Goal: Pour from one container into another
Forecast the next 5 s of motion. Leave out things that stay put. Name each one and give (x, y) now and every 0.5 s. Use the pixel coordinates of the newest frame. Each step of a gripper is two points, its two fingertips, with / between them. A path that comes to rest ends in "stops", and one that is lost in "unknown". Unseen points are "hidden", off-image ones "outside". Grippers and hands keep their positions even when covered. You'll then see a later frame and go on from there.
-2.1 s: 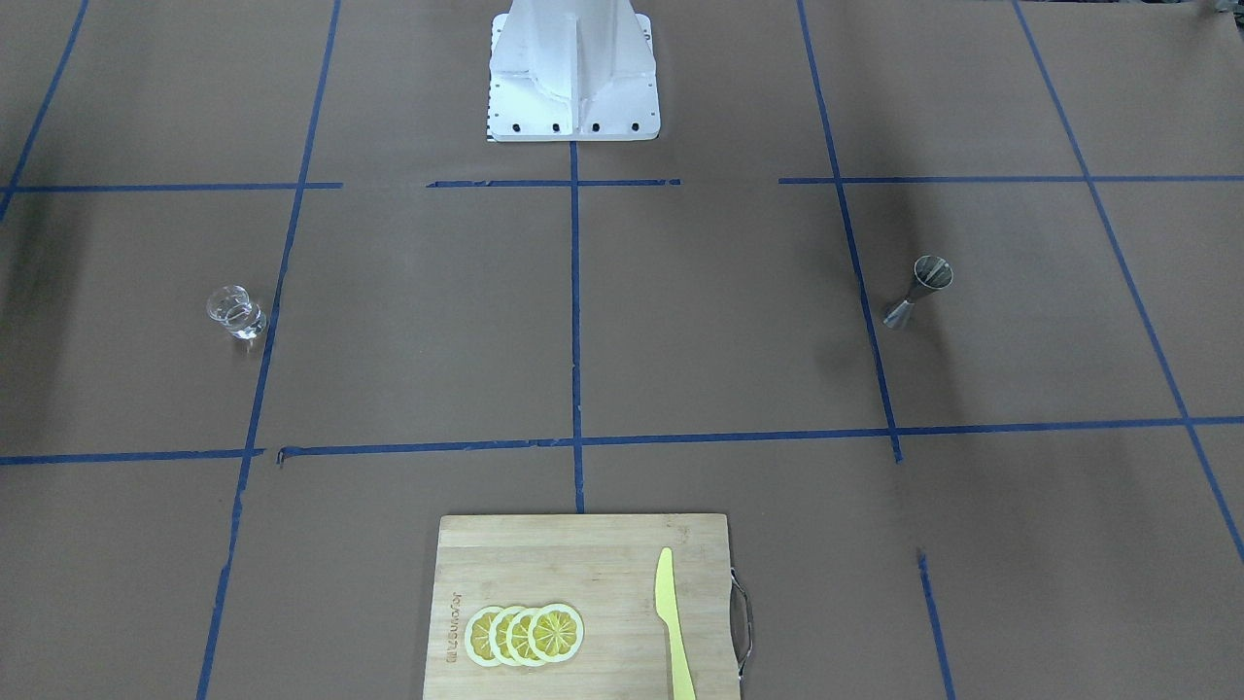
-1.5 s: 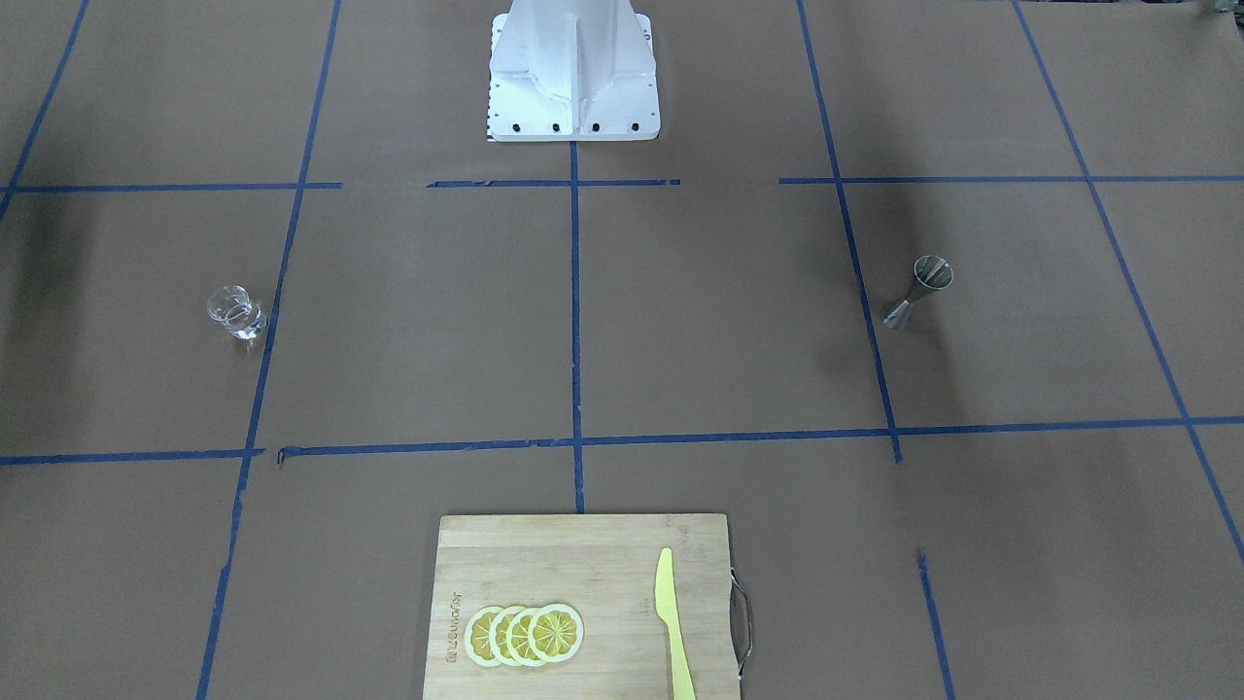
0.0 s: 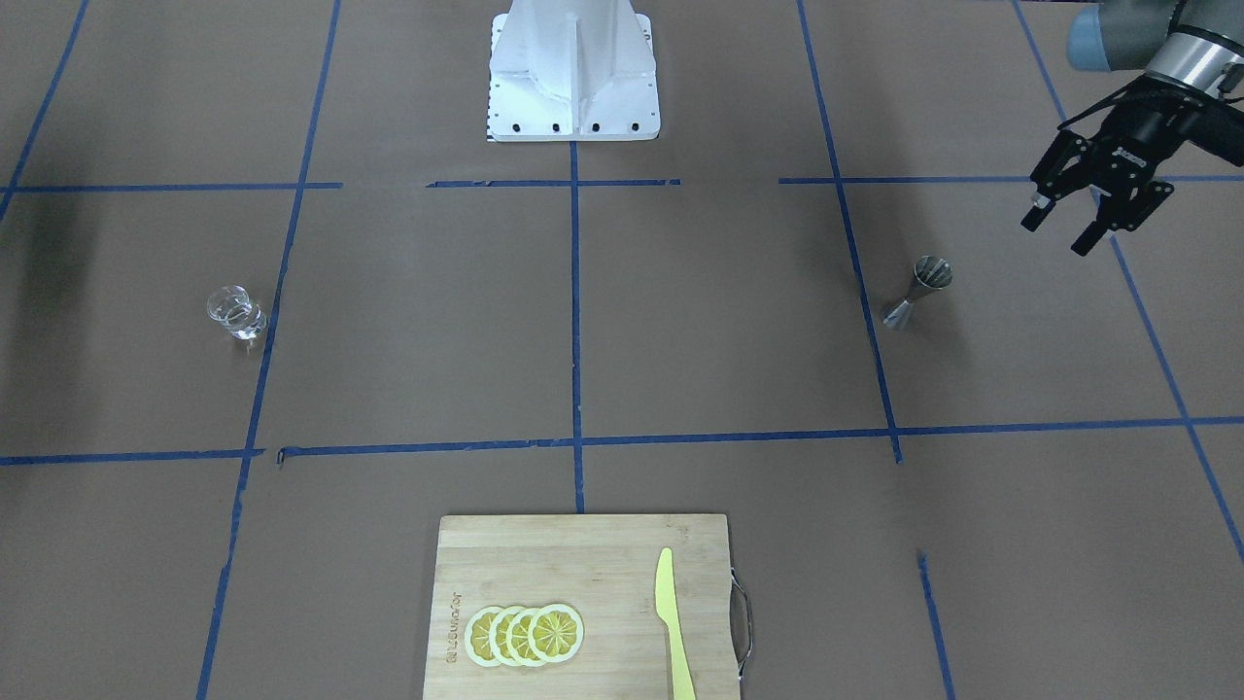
robot's left gripper: (1077, 256)/(1028, 232) (1021, 245)/(968, 228) (1013, 235)/(948, 223) (999, 231)/(930, 225) (977, 240)/(908, 236) (962, 251)/(896, 248) (955, 261)/(890, 258) (934, 274)/(870, 271) (941, 282)/(877, 280) (945, 295)/(882, 295) (941, 303)/(881, 303)

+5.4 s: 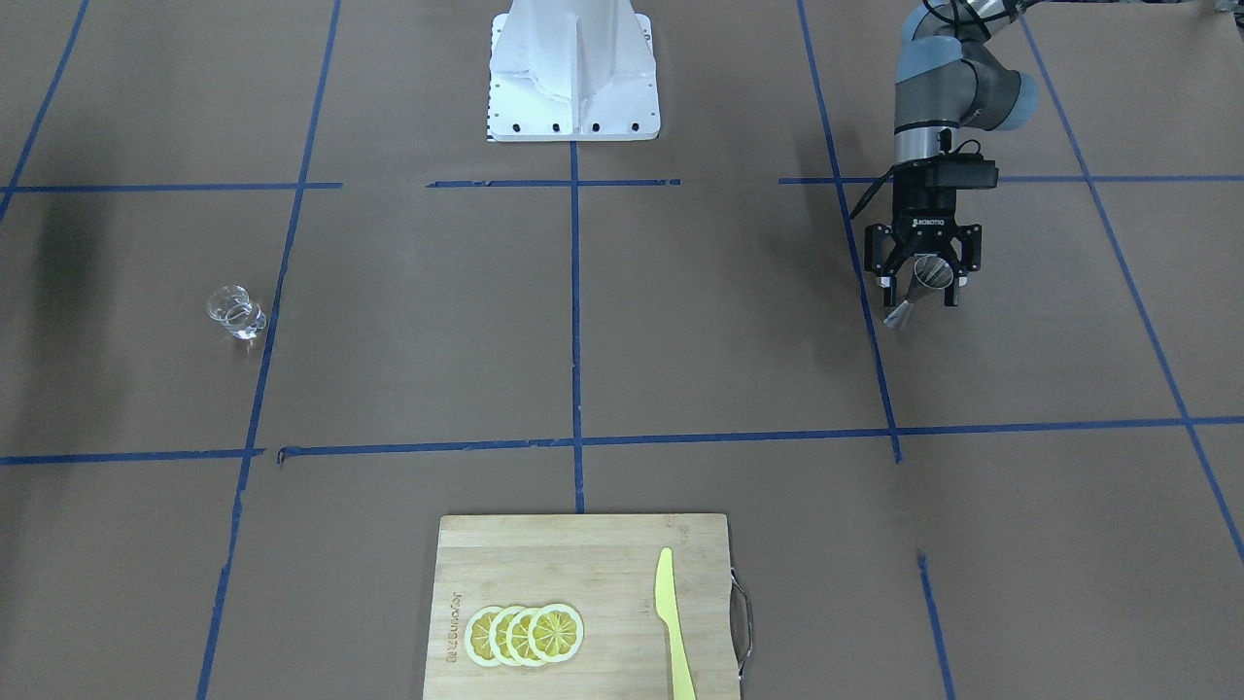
metal jigger: (919, 290) (919, 290) (919, 290) (919, 290) (921, 286) (870, 262) (809, 234) (752, 230) (670, 248) (619, 262) (607, 272)
robot's left gripper: (949, 308)/(892, 308) (948, 312)/(891, 313) (945, 315)/(894, 316) (933, 320)/(904, 321) (922, 318)/(907, 318) (884, 303)/(868, 302) (821, 275)/(804, 272) (708, 275)/(692, 269) (638, 291)/(624, 283) (607, 309)/(593, 300) (600, 316)/(586, 307)
robot's right gripper: outside outside outside outside outside outside outside (40, 314)/outside (145, 296)/(62, 323) (211, 277)/(135, 293) (284, 251)/(210, 259)

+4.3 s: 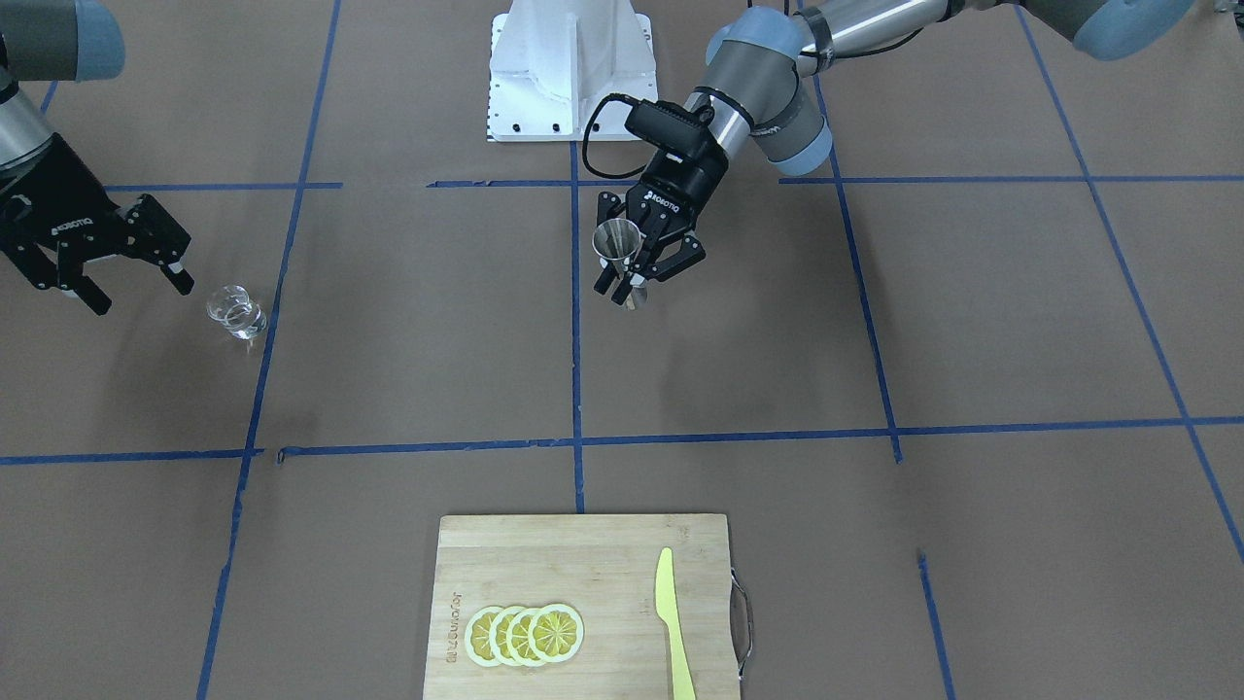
metal jigger: (624, 259) (612, 268) (600, 277) (591, 285) stops
robot's left gripper: (615, 304)/(601, 295) (603, 314)/(589, 305) (592, 321)/(579, 311) (581, 329)/(567, 319) stops
robot's right gripper: (186, 291)/(107, 312) (258, 267)/(184, 277) (292, 238)/(220, 245) (267, 256)/(195, 259) (271, 275)/(200, 277) (274, 285)/(206, 286) (263, 294)/(194, 293) (269, 307)/(200, 305) (272, 321)/(204, 318) (272, 325)/(204, 322) (274, 329)/(210, 327)

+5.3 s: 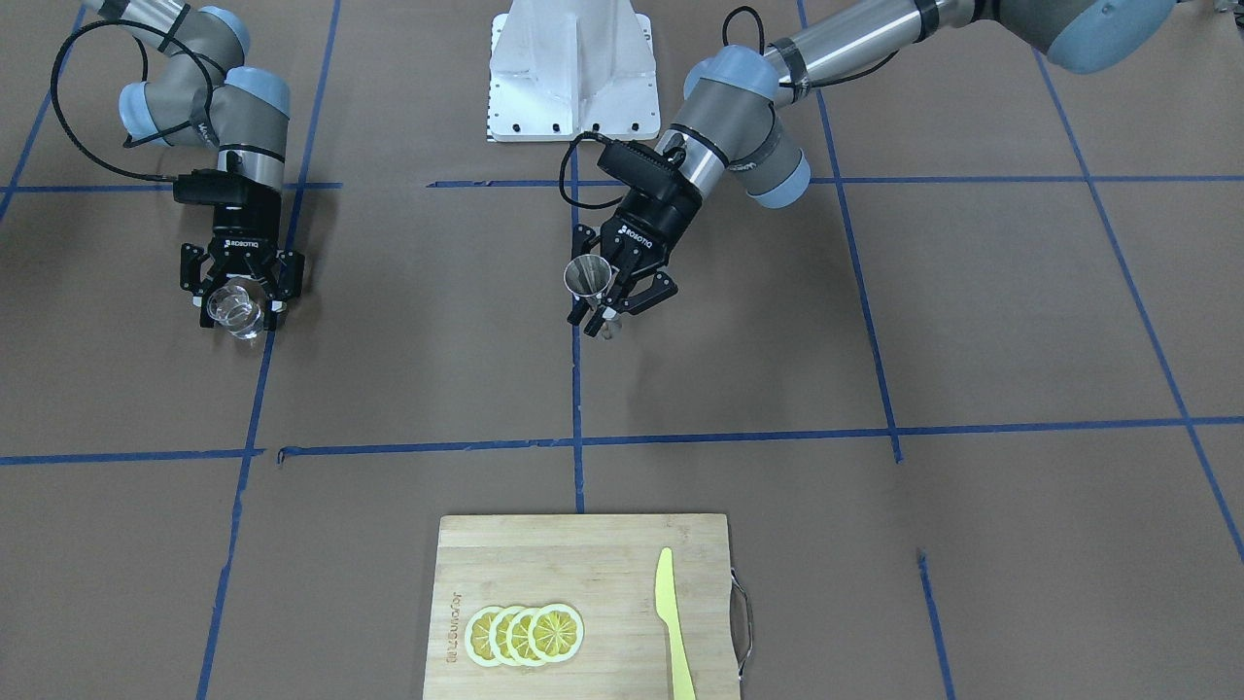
metal jigger: (595, 294) (590, 290) (586, 287) (581, 284) (574, 279) (568, 274) (568, 255) (569, 235) (569, 216) (561, 217) (552, 219)
small clear glass cup: (235, 311) (252, 306) (270, 301) (287, 296) (323, 282) (360, 268) (398, 234) (435, 200) (472, 166) (475, 159) (478, 153)
robot's left gripper: (586, 336)/(573, 327) (585, 335)/(571, 326) (583, 334)/(569, 324) (573, 328)/(560, 318) (562, 321)/(550, 311) (557, 317)/(544, 307) (559, 316)/(547, 306) (555, 276)/(544, 265) (552, 254)/(542, 243) (552, 262)/(543, 250) (537, 259)/(528, 248)
robot's right gripper: (268, 334)/(209, 331) (257, 341)/(218, 339) (282, 339)/(242, 340) (311, 322)/(270, 325) (360, 304)/(318, 309) (392, 292)/(349, 299) (453, 252)/(408, 261) (503, 203)/(454, 211) (508, 188)/(459, 194) (512, 182)/(464, 188) (511, 179)/(463, 182)

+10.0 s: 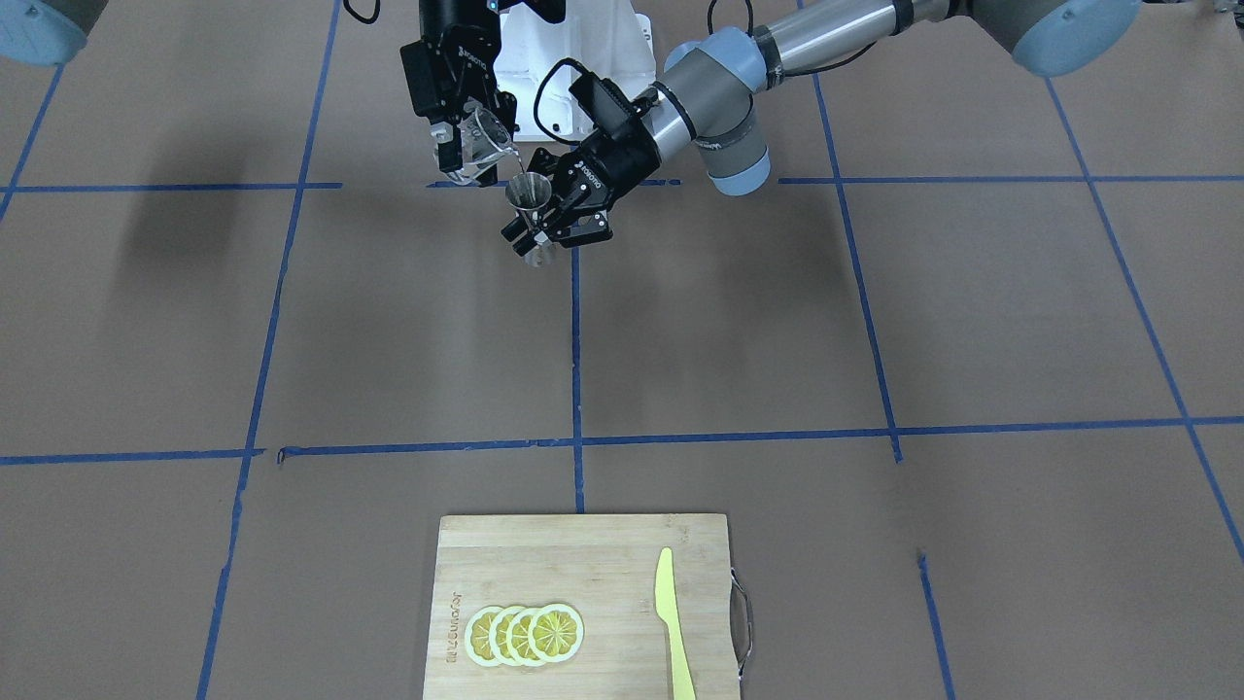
metal jigger: (533, 214) (533, 213) (533, 212) (533, 212) (533, 212) (533, 212) (533, 211) (543, 213) (558, 219) (583, 224) (662, 225)
small clear glass cup: (480, 144) (477, 143) (475, 142) (472, 139) (470, 136) (476, 132) (476, 124) (469, 121) (457, 122) (440, 126) (395, 147)
robot's left gripper: (513, 253)/(504, 241) (513, 251)/(504, 240) (512, 250)/(503, 239) (512, 250)/(503, 238) (512, 250)/(503, 238) (512, 249)/(503, 238) (512, 249)/(503, 237) (512, 249)/(503, 237) (524, 260)/(514, 248) (562, 263)/(551, 251) (642, 268)/(629, 257)
robot's right gripper: (489, 176)/(457, 162) (487, 176)/(456, 160) (482, 176)/(453, 159) (481, 172)/(452, 154) (481, 170)/(453, 152) (486, 166)/(457, 148) (490, 156)/(457, 138) (496, 150)/(457, 135) (495, 148)/(448, 139) (463, 156)/(412, 156) (424, 175)/(373, 178)

